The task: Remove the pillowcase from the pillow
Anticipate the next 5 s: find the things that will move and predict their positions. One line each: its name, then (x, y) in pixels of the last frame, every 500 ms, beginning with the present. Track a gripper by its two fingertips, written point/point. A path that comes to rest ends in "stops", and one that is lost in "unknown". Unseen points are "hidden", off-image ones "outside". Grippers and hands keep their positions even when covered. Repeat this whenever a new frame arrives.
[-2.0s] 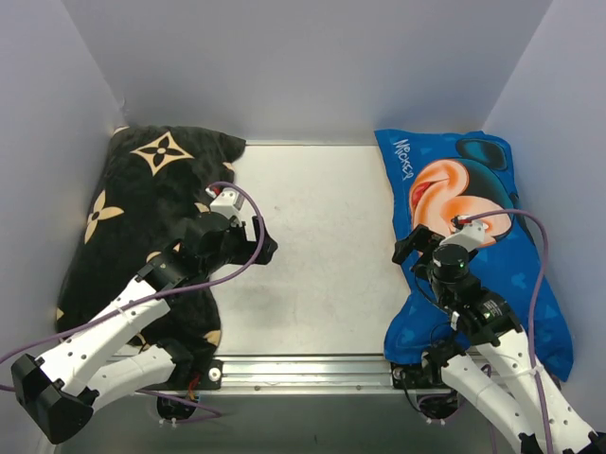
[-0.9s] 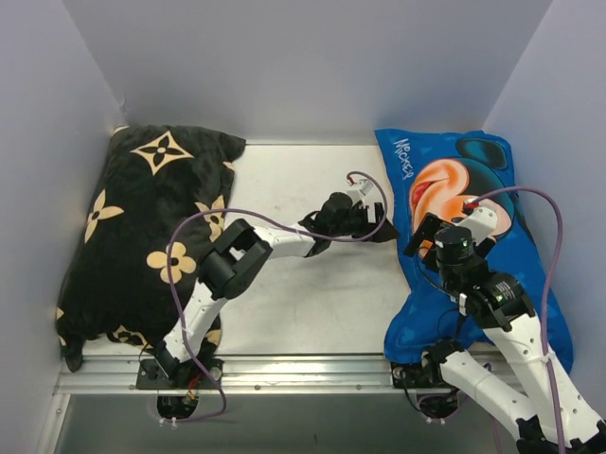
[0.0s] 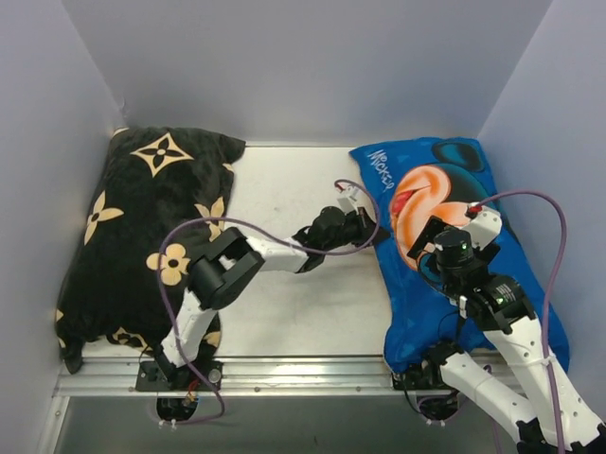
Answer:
blue and orange Mickey Mouse pillowcase: (457, 255) (370, 237) (370, 241) (392, 250) (379, 241) (368, 222) (383, 203) (384, 208) (385, 211) (387, 214) (390, 218)
robot's left gripper: (389, 232)/(389, 232) (368, 225)/(368, 225) (383, 212)/(383, 212) (438, 206)/(438, 206) (388, 186)/(388, 186) (365, 169)/(391, 170) (286, 148)/(318, 144) (230, 216)/(256, 206) (252, 212)/(252, 212) (267, 220)/(294, 218) (293, 237)/(321, 235)
robot's right gripper: (418, 240)/(456, 257) (403, 215)/(442, 230) (411, 175)/(453, 190) (423, 165)/(467, 181) (414, 160)/(447, 181) (411, 143)/(443, 164) (354, 186)/(390, 196) (277, 197)/(311, 192) (316, 205)/(328, 204) (357, 227)/(359, 227) (351, 239)/(352, 239)

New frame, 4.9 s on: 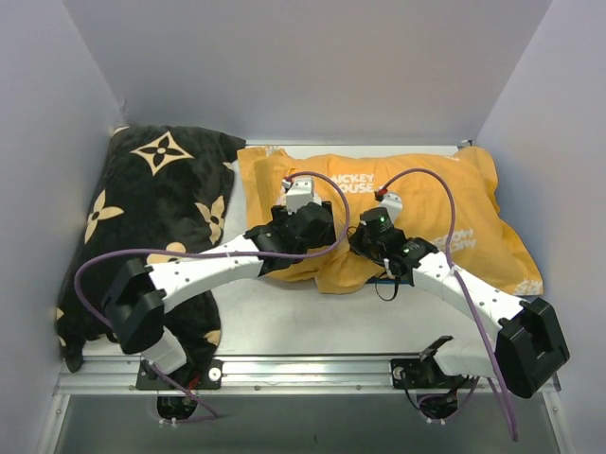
blue and orange Mickey Mouse pillowcase: (390, 219) (389, 216) (382, 210) (379, 208) (378, 208) (377, 207) (381, 204) (383, 207) (385, 211) (388, 213) (390, 214)
white pillow: (381, 216) (381, 214) (377, 211) (375, 208) (375, 207) (375, 206) (378, 202) (381, 204) (384, 210) (384, 214) (385, 215)
robot's left gripper: (297, 230)/(328, 228) (272, 245)/(272, 245) (269, 265)/(269, 265) (272, 269)/(272, 269) (268, 269)/(268, 269) (270, 265)/(270, 265) (291, 265)/(291, 265) (300, 276)/(300, 276) (280, 262)/(280, 262) (258, 256)/(281, 249) (266, 236)/(295, 234)
robot's right gripper: (351, 240)/(353, 241) (357, 233)/(359, 233) (360, 228)/(362, 229) (304, 242)/(329, 237) (283, 265)/(315, 250) (306, 237)/(309, 236) (317, 210)/(319, 211) (322, 203)/(324, 204) (336, 270)/(338, 270) (333, 273)/(335, 273) (335, 266)/(337, 267)

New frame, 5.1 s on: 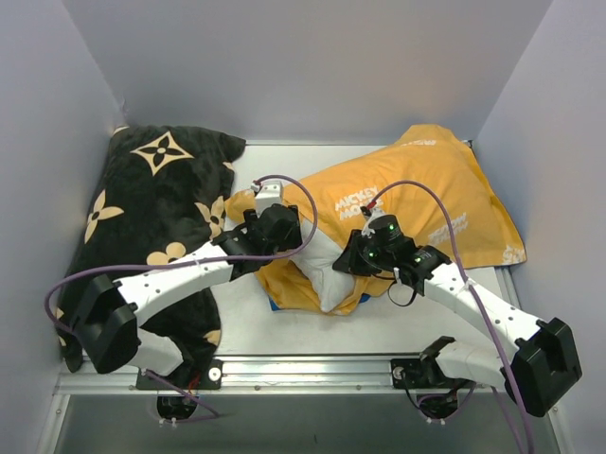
blue and orange Mickey Mouse pillowcase: (390, 214) (398, 216) (397, 218) (386, 217) (376, 213) (371, 210) (370, 210) (367, 210) (367, 210) (360, 211) (355, 212)
white pillow: (385, 215) (389, 216) (387, 217) (373, 208) (360, 199) (349, 199) (345, 199) (342, 199) (342, 200) (332, 201) (327, 201)
robot's left gripper: (269, 234)/(295, 233) (251, 228)/(251, 228) (266, 237)/(272, 235) (249, 213)/(271, 199) (243, 210)/(265, 197) (271, 233)/(293, 223) (276, 231)/(295, 225) (276, 229)/(295, 221) (283, 228)/(283, 228) (276, 221)/(276, 221) (271, 216)/(271, 216)
robot's right gripper: (335, 266)/(337, 267) (357, 266)/(359, 267) (368, 264)/(371, 264) (339, 239)/(341, 239) (312, 210)/(314, 211) (287, 211)/(289, 212) (281, 202)/(282, 203) (278, 207)/(280, 208) (281, 199)/(302, 204) (361, 202)/(382, 211) (380, 184)/(381, 185)

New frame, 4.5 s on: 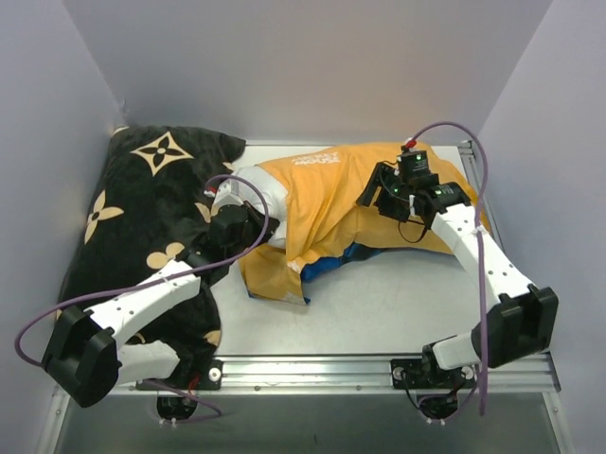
blue and orange Mickey Mouse pillowcase: (360, 211) (354, 212) (349, 213) (347, 214) (371, 213) (370, 225) (377, 231) (376, 237) (377, 237) (405, 257) (403, 256)
white pillow: (331, 201) (327, 201) (323, 200) (322, 200) (308, 185) (289, 199) (302, 244) (305, 266) (306, 268) (323, 268) (315, 239)
robot's left gripper: (276, 221)/(276, 221) (270, 215)/(270, 215) (270, 211)/(270, 211) (270, 212)/(270, 212) (258, 197)/(258, 197) (222, 213)/(222, 213) (275, 289)/(275, 289) (280, 323)/(280, 323) (282, 325)/(282, 325) (286, 324)/(286, 324) (260, 273)/(260, 273)
robot's right gripper: (360, 201)/(380, 211) (381, 184)/(382, 185) (362, 184)/(382, 193) (356, 181)/(367, 186) (407, 176)/(408, 177) (410, 184)/(411, 185) (367, 177)/(389, 182) (289, 197)/(316, 182) (305, 205)/(308, 204) (366, 180)/(368, 180) (391, 170)/(392, 171)

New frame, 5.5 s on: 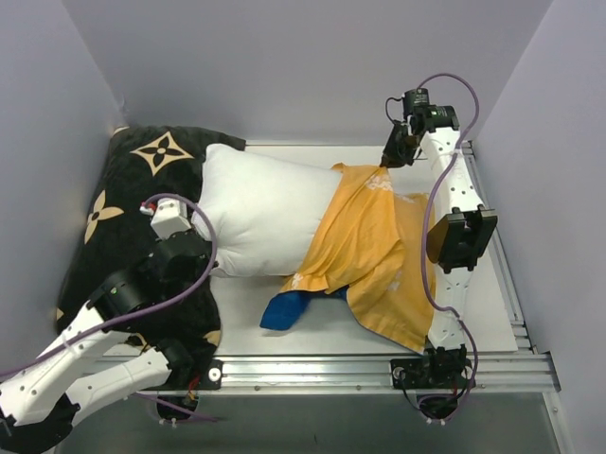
blue and orange Mickey Mouse pillowcase: (366, 253) (363, 250) (364, 246) (372, 233) (374, 228) (383, 226) (388, 224) (371, 258) (382, 252) stops
white pillow: (286, 217) (287, 204) (286, 190) (287, 160) (282, 159) (281, 158) (277, 157) (288, 199) (283, 207) (281, 209) (279, 211)
robot's left gripper: (208, 244)/(208, 244) (211, 214)/(211, 214) (221, 191)/(221, 191) (208, 141)/(208, 141) (191, 141)/(191, 141) (192, 146)/(192, 146) (184, 145)/(184, 145) (233, 188)/(239, 188) (218, 210)/(250, 205) (247, 262)/(276, 251) (280, 246)/(301, 232)
robot's right gripper: (382, 166)/(384, 167) (375, 164)/(407, 173) (379, 222)/(397, 227) (425, 199)/(426, 201) (428, 200)/(430, 202) (441, 197)/(442, 198) (437, 187)/(439, 188) (364, 202)/(366, 202) (352, 204)/(354, 204) (346, 208)/(347, 208) (348, 214)/(350, 214)

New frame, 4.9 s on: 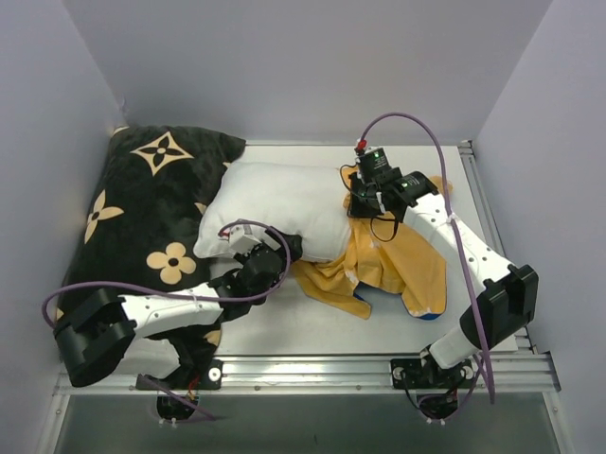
blue and orange Mickey Mouse pillowcase: (381, 252) (384, 249) (388, 247) (370, 246) (349, 247) (341, 242) (360, 217) (357, 200) (340, 205) (322, 214) (320, 210)
white pillow: (278, 211) (280, 210) (282, 208) (266, 209) (259, 209) (258, 203) (248, 193) (232, 178) (216, 179) (213, 167) (216, 162)
robot's left gripper: (277, 252)/(299, 237) (294, 226)/(294, 226) (309, 197)/(309, 197) (275, 201)/(275, 201) (273, 194)/(273, 194) (275, 188)/(275, 188) (261, 166)/(261, 166) (235, 135)/(235, 135) (216, 144)/(216, 144) (228, 138)/(228, 138) (233, 130)/(233, 130)
robot's right gripper: (348, 214)/(350, 214) (347, 214)/(349, 214) (383, 169)/(386, 169) (342, 168)/(374, 168) (406, 224)/(448, 230) (412, 221)/(435, 227) (490, 198)/(493, 200) (497, 193)/(499, 196) (468, 190)/(470, 192) (402, 182)/(436, 194) (331, 248)/(364, 246)

